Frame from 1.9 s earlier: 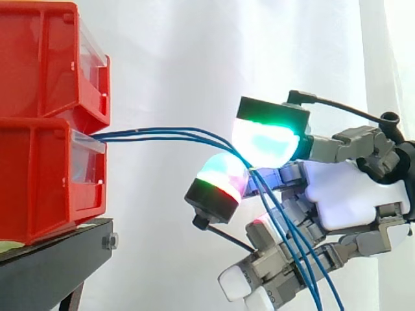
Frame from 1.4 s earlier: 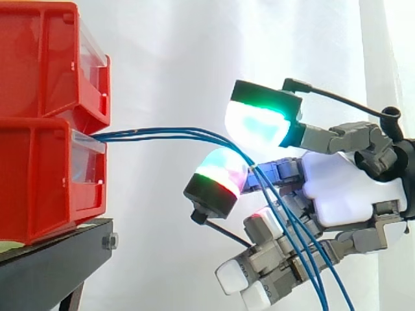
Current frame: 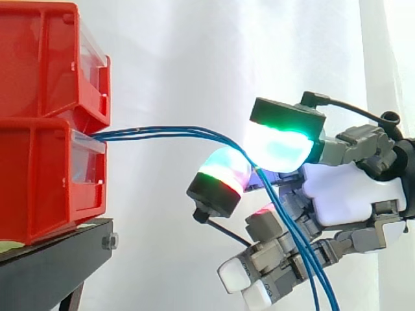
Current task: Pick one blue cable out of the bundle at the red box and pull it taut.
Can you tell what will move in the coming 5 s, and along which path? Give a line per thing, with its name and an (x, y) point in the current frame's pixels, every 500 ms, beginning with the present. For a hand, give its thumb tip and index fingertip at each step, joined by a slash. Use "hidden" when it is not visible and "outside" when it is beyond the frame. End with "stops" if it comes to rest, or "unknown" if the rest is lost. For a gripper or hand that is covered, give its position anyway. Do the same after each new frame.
blue cable: (243, 154) (243, 157) (244, 160) (244, 161) (243, 159) (241, 157) (241, 158) (241, 161) (239, 167) (236, 168) (235, 170)
tied pair of blue cables: (241, 152) (241, 154) (242, 157) (242, 159) (243, 159) (244, 160) (244, 160) (243, 163) (241, 169) (240, 172) (238, 172)
robot hand with glowing fingertips: (259, 156)/(236, 157) (251, 153)/(231, 156) (242, 149)/(227, 155) (239, 148)/(224, 155) (242, 149)/(226, 155) (246, 151)/(227, 156) (258, 162)/(228, 157) (250, 157)/(232, 163) (246, 160)/(235, 172) (251, 169)/(235, 175) (252, 164)/(232, 176)

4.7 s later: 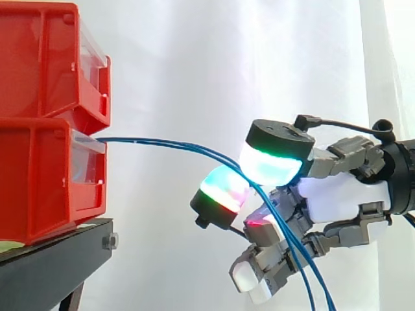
tied pair of blue cables: (239, 171) (237, 172) (236, 174) (191, 192) (169, 197) (166, 198) (165, 198) (165, 198) (163, 198) stops
robot hand with glowing fingertips: (253, 172)/(234, 175) (251, 159)/(231, 176) (249, 169)/(234, 178) (262, 178)/(233, 177) (257, 171)/(233, 177) (251, 173)/(234, 179) (248, 174)/(234, 180) (249, 174)/(234, 179) (244, 164)/(235, 171) (240, 165)/(239, 171) (241, 146)/(237, 176)

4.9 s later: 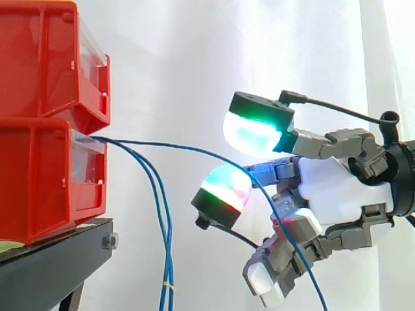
blue cable: (237, 166) (235, 167) (234, 170) (232, 174) (231, 177) (230, 179) (226, 187) (223, 186) (226, 174) stops
tied pair of blue cables: (161, 198) (161, 198) (160, 198) (159, 198) (158, 198) (157, 198) (150, 197) (143, 196) stops
robot hand with glowing fingertips: (239, 141)/(236, 175) (250, 166)/(241, 178) (253, 174)/(243, 184) (255, 182)/(245, 190) (257, 188)/(247, 194) (259, 192)/(249, 198) (265, 209)/(255, 212) (269, 216)/(257, 218) (264, 198)/(252, 200) stops

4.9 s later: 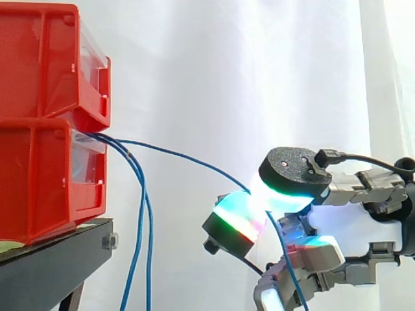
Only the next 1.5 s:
robot's hand: (304, 240) (301, 241) (284, 245) (269, 246)

